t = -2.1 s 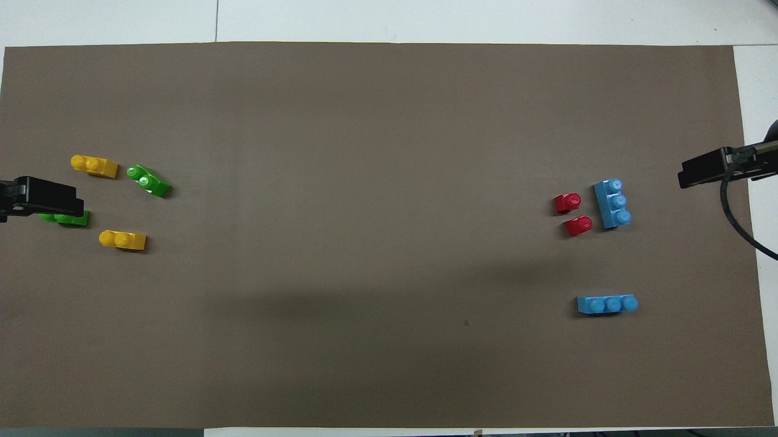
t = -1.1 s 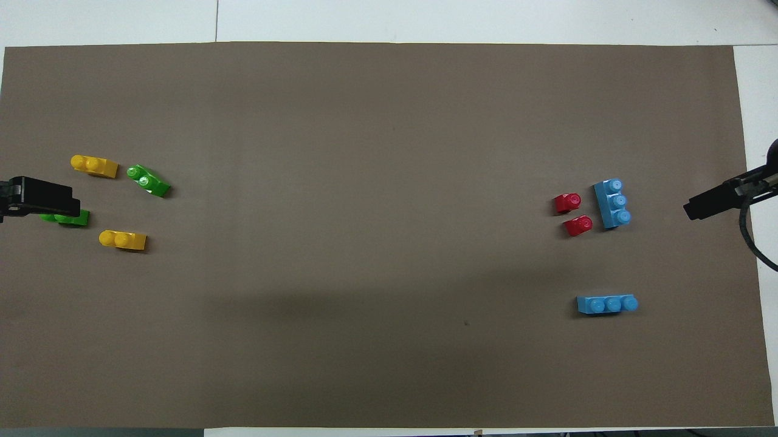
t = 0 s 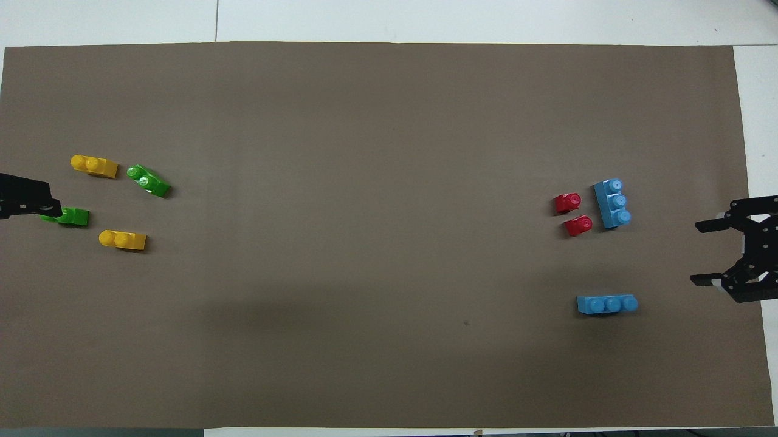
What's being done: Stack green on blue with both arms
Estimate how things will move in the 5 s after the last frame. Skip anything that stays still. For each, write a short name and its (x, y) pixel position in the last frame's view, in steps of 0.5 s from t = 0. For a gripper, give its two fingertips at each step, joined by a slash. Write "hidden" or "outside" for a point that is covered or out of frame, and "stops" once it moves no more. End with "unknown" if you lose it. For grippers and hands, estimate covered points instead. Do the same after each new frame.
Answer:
long blue brick: (607, 305) (607, 305) (607, 305) (607, 305) (607, 306) (606, 309) (599, 305) (551, 276) (482, 248) (408, 223) (369, 210)
robot's left gripper: (51, 209)/outside (64, 201)/(12, 242) (80, 188)/(41, 234) (103, 174)/(73, 217) (116, 167)/(90, 209) (120, 159)/(100, 201) (129, 148)/(110, 189) (135, 150)/(115, 189) (143, 156)/(126, 195) (146, 160)/(132, 193) (146, 166)/(141, 180)
robot's right gripper: (698, 229)/(694, 278) (648, 260)/(651, 308) (629, 279)/(632, 326) (618, 283)/(622, 328) (613, 286)/(618, 331) (606, 299)/(608, 318) (598, 296)/(600, 312) (558, 268)/(560, 286) (474, 237)/(473, 255) (411, 215)/(406, 232) (372, 205)/(365, 221)

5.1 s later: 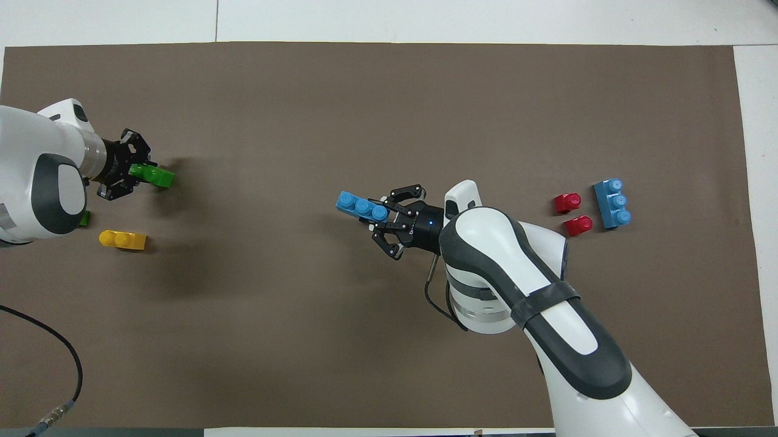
green brick: (151, 175) (192, 167) (262, 180) (319, 197) (348, 208) (353, 209) (358, 209) (362, 210) stops
robot's left gripper: (150, 162)/(144, 176) (187, 155)/(181, 171) (264, 169)/(260, 185) (315, 186)/(311, 203) (338, 197)/(335, 214) (344, 198)/(341, 214) (352, 199)/(349, 215) (355, 198)/(352, 214) (358, 200)/(355, 216) (357, 199)/(353, 217) (351, 183)/(343, 225)
robot's right gripper: (369, 203)/(362, 219) (374, 206)/(368, 221) (373, 206)/(368, 222) (369, 211)/(364, 226) (379, 207)/(374, 222) (379, 207)/(374, 222) (378, 207)/(374, 222) (378, 208)/(374, 223) (378, 208)/(373, 223) (379, 205)/(372, 227) (386, 198)/(373, 238)

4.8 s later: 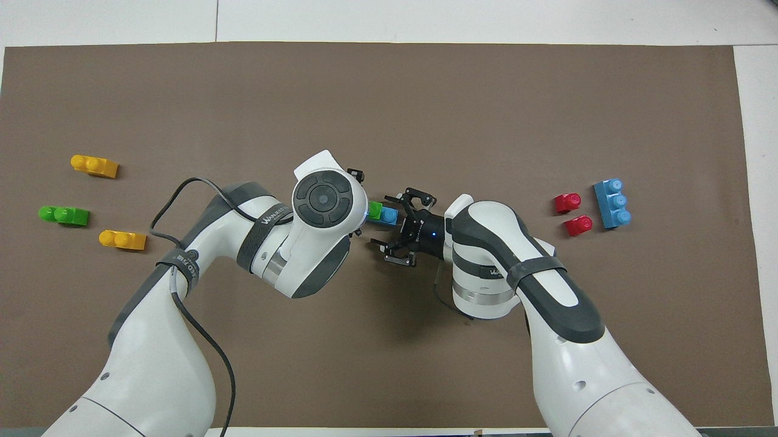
robot's left gripper: (355, 191)/(347, 227) (341, 176)/(334, 220) (324, 169)/(318, 215) (303, 161)/(297, 209) (281, 156)/(273, 205) (246, 152)/(231, 202) (207, 151)/(182, 199) (158, 155)/(125, 201) (121, 161)/(79, 202) (101, 177)/(45, 202) (87, 184)/(23, 193)
robot's right gripper: (385, 199)/(373, 237) (385, 197)/(372, 237) (383, 188)/(368, 230) (380, 184)/(361, 228) (404, 162)/(390, 209) (428, 154)/(419, 202) (504, 138)/(501, 188) (571, 146)/(565, 197) (631, 174)/(604, 220) (663, 207)/(620, 233) (707, 236)/(651, 250)

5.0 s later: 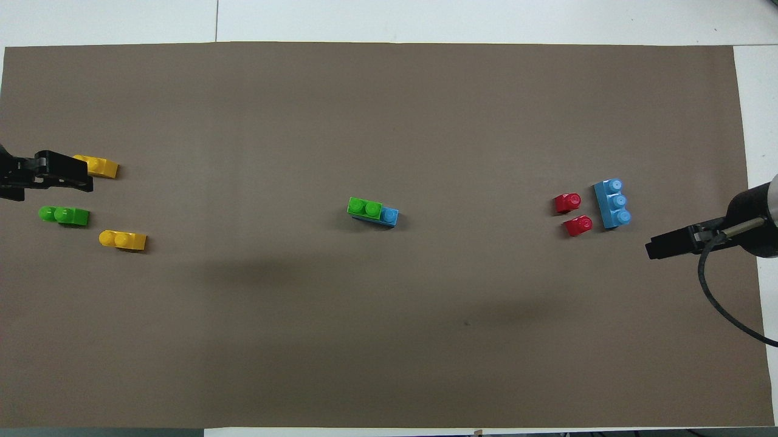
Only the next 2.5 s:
robot's left gripper: (84, 183)/(20, 193) (73, 179)/(5, 188) (71, 176)/(2, 185) (58, 180)/outside stops
robot's right gripper: (710, 238)/(652, 250) (706, 237)/(646, 244) (712, 198)/(647, 200) (721, 198)/(654, 199) (728, 190)/(660, 190) (738, 189)/(671, 188)

